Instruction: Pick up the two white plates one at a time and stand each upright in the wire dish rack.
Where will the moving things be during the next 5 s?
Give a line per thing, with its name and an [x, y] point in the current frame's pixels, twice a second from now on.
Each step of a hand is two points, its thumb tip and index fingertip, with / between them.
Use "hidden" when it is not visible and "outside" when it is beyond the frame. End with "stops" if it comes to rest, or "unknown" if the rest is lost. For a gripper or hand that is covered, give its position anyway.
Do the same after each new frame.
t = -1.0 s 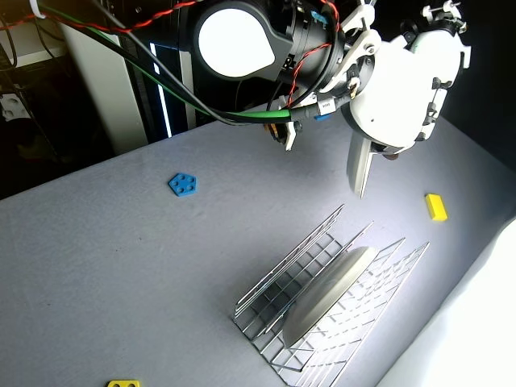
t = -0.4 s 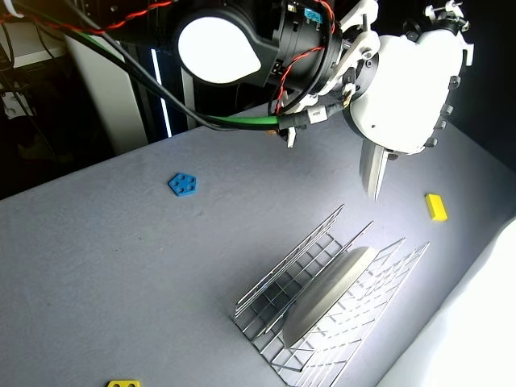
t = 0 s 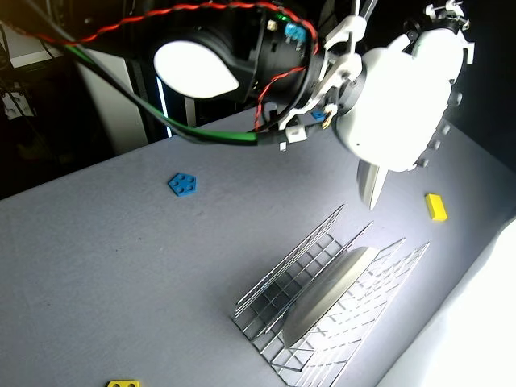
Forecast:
white plate: [379, 147] [374, 163] [367, 179] [360, 195] [354, 208] [349, 220] [347, 227] [344, 230] [341, 232] stops
white plate: [329, 296] [329, 296] [329, 296] [329, 296] [329, 296] [329, 296] [326, 299] [318, 309] [312, 316] [310, 318] [301, 325]
left white robot hand: [376, 114]/[406, 121] [371, 131]/[402, 140] [364, 148]/[395, 160] [356, 168]/[387, 181] [351, 183]/[382, 199] [348, 196]/[378, 212] [346, 203]/[376, 220] [344, 208]/[373, 225] [341, 211]/[369, 228] [337, 213]/[365, 230] [341, 206]/[372, 229]
right white robot hand: [363, 79]/[397, 126] [363, 78]/[397, 126] [360, 81]/[391, 129] [352, 83]/[377, 135] [348, 84]/[370, 138] stops

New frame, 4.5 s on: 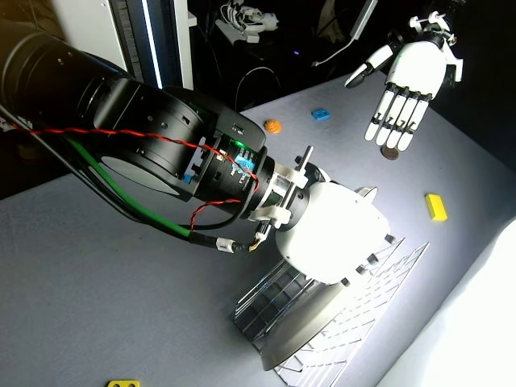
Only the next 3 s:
white plate: [310, 318] [301, 325] [291, 333] [283, 339] stops
left white robot hand: [337, 213]/[365, 230] [341, 206]/[372, 229] [344, 199]/[379, 229] [347, 192]/[386, 227] [357, 180]/[411, 206] [376, 152]/[444, 160] [381, 129]/[444, 133]

